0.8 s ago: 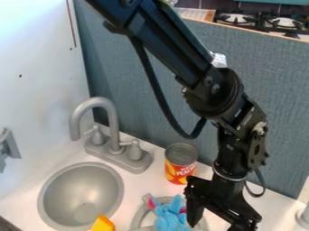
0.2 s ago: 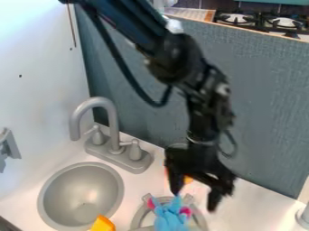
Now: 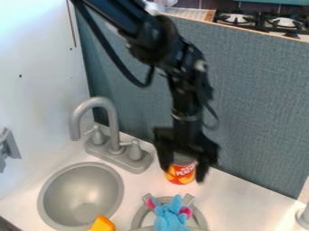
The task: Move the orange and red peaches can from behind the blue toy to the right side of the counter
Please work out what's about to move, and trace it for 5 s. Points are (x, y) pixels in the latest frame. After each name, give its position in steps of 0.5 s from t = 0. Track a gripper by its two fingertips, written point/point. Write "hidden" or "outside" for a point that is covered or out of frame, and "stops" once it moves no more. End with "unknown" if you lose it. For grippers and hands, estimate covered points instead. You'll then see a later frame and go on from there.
orange and red peaches can: (181, 164) (181, 164) (181, 164) (181, 164) (181, 164) (182, 166) (194, 175) (226, 186) (247, 194) (251, 197) (255, 200)
black robot gripper: (165, 171)/(199, 182) (152, 156)/(182, 162) (147, 153)/(174, 159) (148, 153)/(172, 159) (152, 153)/(176, 159) (157, 162)/(180, 166) (170, 171)/(194, 175) (204, 182)/(228, 185) (222, 188)/(248, 193) (218, 187)/(246, 197) (214, 186)/(243, 200)

